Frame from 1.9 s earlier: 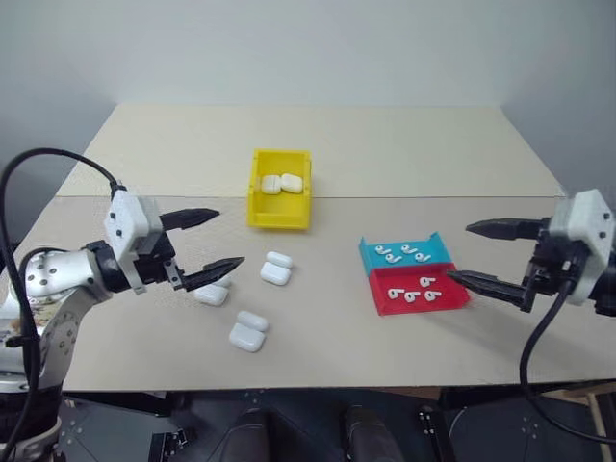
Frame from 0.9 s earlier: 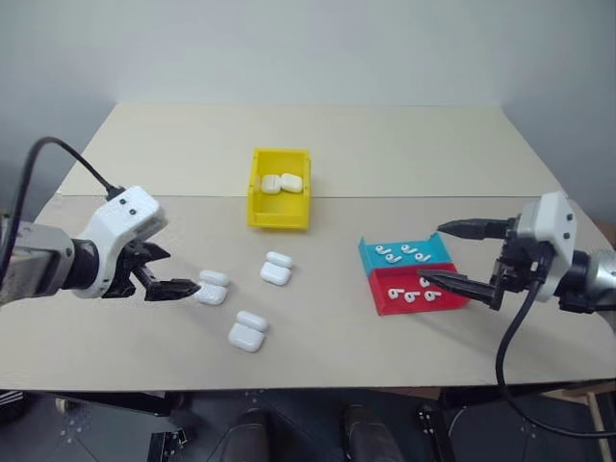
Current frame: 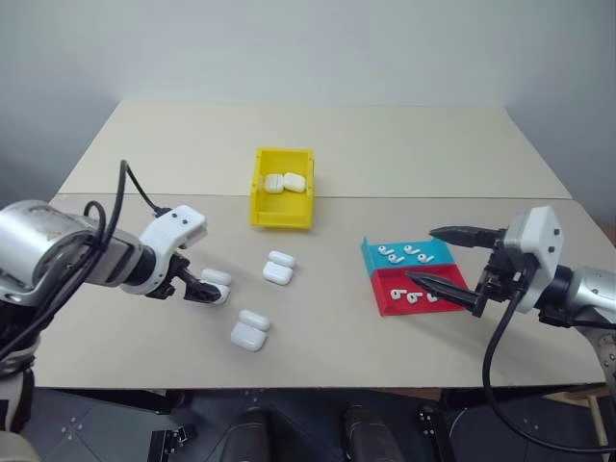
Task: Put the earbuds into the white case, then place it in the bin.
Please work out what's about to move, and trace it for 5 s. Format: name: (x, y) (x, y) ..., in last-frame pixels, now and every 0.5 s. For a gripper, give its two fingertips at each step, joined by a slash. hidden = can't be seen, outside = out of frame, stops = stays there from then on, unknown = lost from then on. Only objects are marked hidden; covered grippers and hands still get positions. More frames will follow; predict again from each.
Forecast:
white earbud charging case: (214, 287) (214, 287) (214, 287) (214, 287) (214, 287) (214, 287) (214, 287) (214, 287) (214, 287) (218, 282) (224, 276)
left gripper: (194, 268)/(221, 295) (198, 269)/(222, 297) (203, 270)/(225, 297) (198, 257)/(214, 287) (218, 232)/(226, 272) (226, 216)/(226, 264) (211, 281)/(207, 301) (192, 306)/(196, 312) (201, 300)/(205, 307) (203, 290)/(207, 296) (208, 278)/(212, 283)
right gripper: (429, 233)/(404, 273) (422, 234)/(397, 275) (414, 233)/(389, 274) (410, 230)/(386, 271) (411, 224)/(386, 265) (411, 219)/(386, 260) (407, 227)/(383, 267) (404, 227)/(380, 268) (405, 230)/(381, 271) (409, 233)/(384, 273) (412, 233)/(387, 273)

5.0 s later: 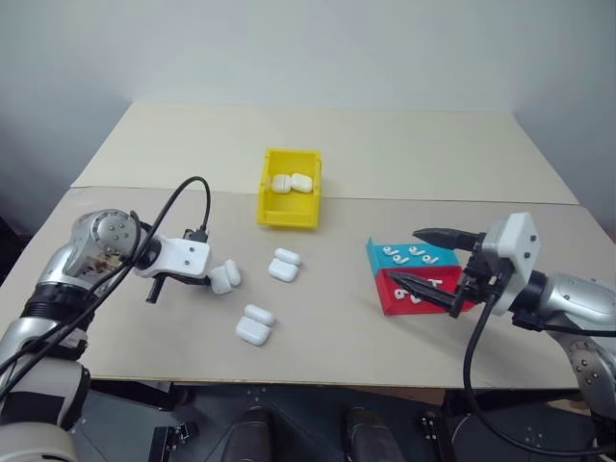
white earbud charging case: (224, 276) (224, 277) (224, 277) (224, 277) (224, 277) (224, 277) (224, 277) (223, 278) (265, 253) (301, 244) (311, 250)
left gripper: (208, 278)/(212, 283) (205, 275)/(209, 280) (208, 254)/(211, 260) (211, 256)/(207, 277) (215, 258)/(203, 294) (225, 265)/(216, 300) (225, 267)/(218, 302) (220, 267)/(218, 296) (265, 243)/(269, 278) (303, 235)/(312, 274) (314, 242)/(325, 280)
right gripper: (412, 233)/(387, 273) (410, 236)/(384, 275) (408, 236)/(383, 276) (408, 236)/(383, 276) (408, 237)/(382, 276) (407, 240)/(381, 279) (408, 242)/(383, 280) (406, 241)/(381, 280) (413, 233)/(396, 276) (413, 242)/(408, 285) (404, 269)/(403, 295)

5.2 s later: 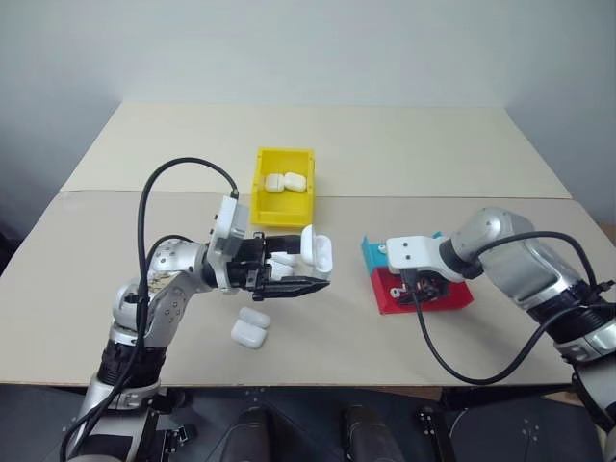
white earbud charging case: (316, 252) (313, 254) (310, 256) (321, 235) (346, 218) (345, 223) (344, 224) (342, 222) (336, 223) (327, 224) (324, 226)
white earbud: (397, 293) (395, 291) (394, 290) (383, 227) (366, 175) (353, 204) (352, 213) (348, 212) (341, 212) (332, 212) (329, 215)
left gripper: (319, 244)/(330, 282) (315, 246)/(327, 284) (313, 248)/(325, 286) (323, 229)/(337, 266) (347, 215)/(362, 253) (347, 218)/(361, 256) (346, 220)/(359, 257) (343, 218)/(357, 255) (337, 218)/(352, 254) (328, 218)/(345, 254) (325, 220)/(343, 257)
right gripper: (400, 279)/(400, 299) (397, 283)/(398, 297) (394, 286)/(396, 294) (383, 221)/(376, 232) (364, 168)/(356, 179) (354, 196)/(345, 211) (364, 203)/(355, 228) (405, 221)/(400, 250) (392, 230)/(393, 254) (382, 238)/(384, 252) (378, 229)/(381, 251)

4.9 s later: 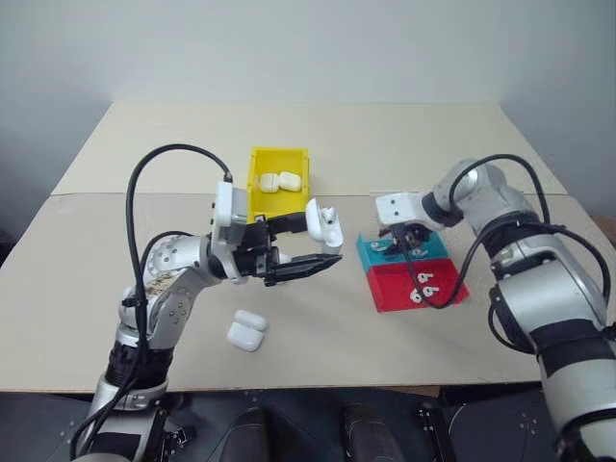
white earbud charging case: (324, 226) (323, 227) (321, 228) (319, 228) (327, 217) (332, 215) (337, 214) (342, 213) (351, 222) (352, 233) (312, 186)
white earbud: (329, 215) (327, 216) (325, 218) (323, 218) (332, 206) (337, 205) (342, 203) (347, 202) (358, 214) hidden hidden
white earbud: (378, 247) (376, 246) (373, 245) (375, 244) (384, 179) (372, 193) (359, 207) (350, 218) (360, 229) hidden hidden
left gripper: (325, 220)/(343, 257) (324, 221)/(341, 258) (321, 222)/(339, 259) (320, 223)/(338, 259) (327, 212)/(346, 247) (332, 211)/(348, 247) (337, 210)/(351, 246) (343, 209)/(355, 245) (353, 218)/(366, 254) (353, 219)/(361, 254) (305, 180)/(323, 200)
right gripper: (379, 236)/(382, 253) (375, 233)/(376, 253) (372, 238)/(371, 255) (375, 240)/(375, 249) (385, 173)/(378, 186) (375, 186)/(367, 205) (364, 199)/(356, 224) (361, 217)/(353, 245) (315, 187)/(312, 193) (346, 206)/(342, 213) (376, 196)/(374, 201)

